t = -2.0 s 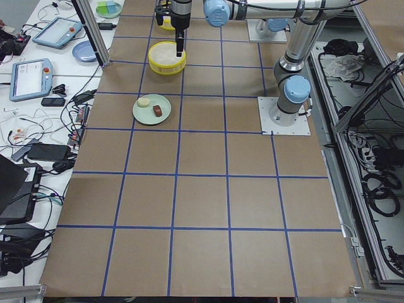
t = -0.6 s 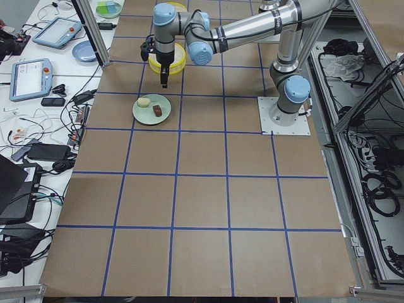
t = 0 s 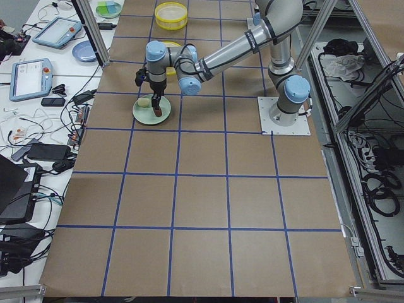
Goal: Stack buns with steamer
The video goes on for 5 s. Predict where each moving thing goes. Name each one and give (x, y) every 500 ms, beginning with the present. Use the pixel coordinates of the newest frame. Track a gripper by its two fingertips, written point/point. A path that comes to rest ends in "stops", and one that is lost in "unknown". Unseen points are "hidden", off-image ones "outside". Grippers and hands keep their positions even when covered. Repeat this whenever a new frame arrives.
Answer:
pale yellow bun: (143, 102) (143, 102) (143, 103) (143, 103) (137, 87) (143, 59) (152, 60) (162, 61) (162, 61) (162, 61) hidden
yellow steamer tray: (171, 16) (171, 16) (171, 16) (171, 16) (171, 16) (171, 16) (171, 15) (171, 15) (171, 8) (168, 7) (165, 21)
robot's left gripper: (157, 109)/(162, 96) (147, 107)/(152, 93) (143, 109)/(145, 95) (143, 109)/(144, 102) (138, 89)/(138, 88) (146, 54)/(145, 53) (156, 51)/(155, 50) (160, 56)/(155, 44) (160, 53)/(155, 39) (152, 72)/(149, 58) (153, 103)/(151, 90)
robot's right gripper: outside outside (173, 3)/outside (172, 5)/(172, 0) (171, 6)/(171, 1) (171, 6)/(171, 2) (171, 8)/(171, 5) (171, 7)/(171, 6) (170, 2)/(170, 1) outside (168, 8)/(168, 8)

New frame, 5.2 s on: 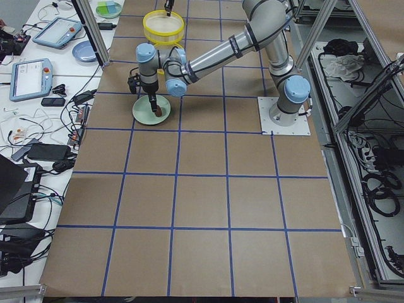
brown bun: (157, 111) (157, 111) (157, 111) (154, 87) (153, 62) (158, 43) (156, 45) stops
yellow steamer tray: (163, 28) (164, 36) (164, 44) (165, 47) stops
robot's left gripper: (155, 111)/(152, 99) (160, 118)/(156, 106) (158, 115)/(157, 109) (152, 97)/(150, 93) (148, 63)/(146, 60) (154, 44)/(152, 42) (162, 45)/(157, 39) (166, 46)/(155, 34) (164, 52)/(157, 39) (168, 61)/(166, 48) (183, 57)/(182, 45)
robot's right gripper: (169, 16)/(170, 16) (171, 27)/(172, 26) (172, 34)/(173, 33) (173, 36)/(174, 35) (174, 38)/(175, 37) (173, 38)/(175, 36) (167, 32)/(172, 24) (171, 6)/outside outside outside outside

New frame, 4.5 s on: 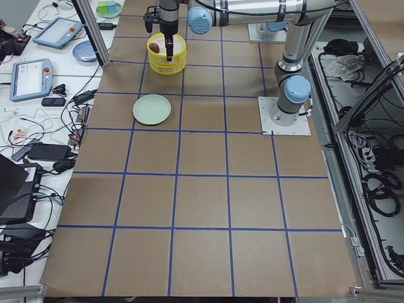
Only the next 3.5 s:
robot's left gripper: (168, 61)/(167, 48) (183, 57)/(182, 45) (186, 56)/(185, 44) (187, 54)/(185, 41) (187, 54)/(186, 42) (187, 57)/(186, 44) stops

